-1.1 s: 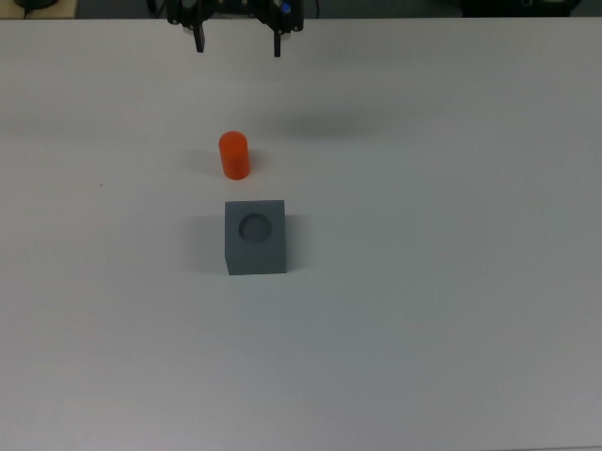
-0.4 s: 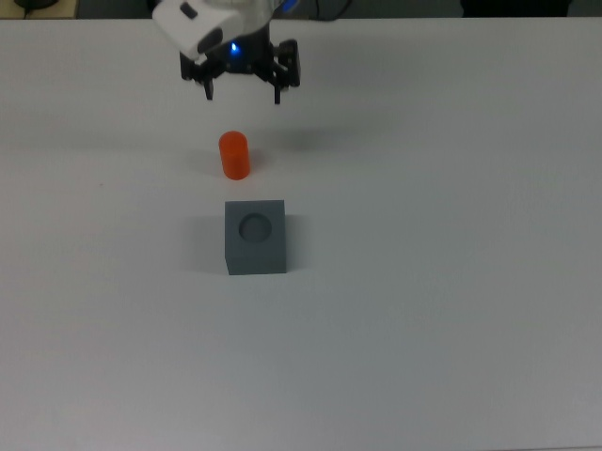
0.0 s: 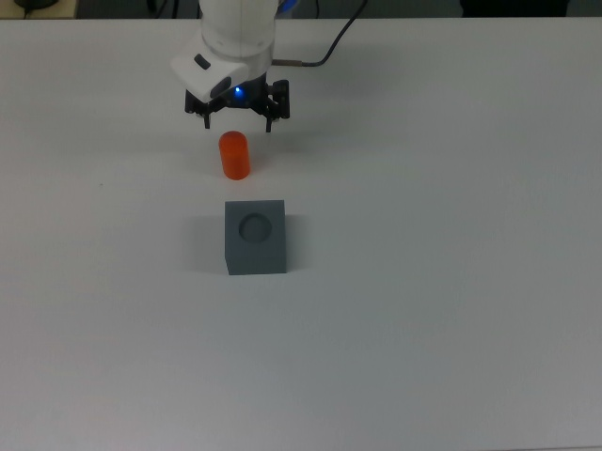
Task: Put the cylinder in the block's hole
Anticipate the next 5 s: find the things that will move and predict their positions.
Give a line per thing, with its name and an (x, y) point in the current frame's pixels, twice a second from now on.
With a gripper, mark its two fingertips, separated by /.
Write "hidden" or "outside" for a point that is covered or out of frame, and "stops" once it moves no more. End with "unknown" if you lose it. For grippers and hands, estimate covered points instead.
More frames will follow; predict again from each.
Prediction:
orange cylinder: (234, 155) (234, 155) (225, 155) (216, 148) (231, 153) (236, 190) (239, 197) (241, 204) (248, 206) (252, 207) (253, 214)
gripper: (212, 124)/(267, 127) (203, 142)/(254, 146) (211, 147)/(240, 148) (202, 138)/(233, 141) (213, 140)/(248, 141) (219, 178)/(253, 179) (223, 186)/(256, 187) (225, 193)/(258, 194) (228, 195)/(261, 196) (236, 195)/(269, 196) (237, 202)/(270, 203)

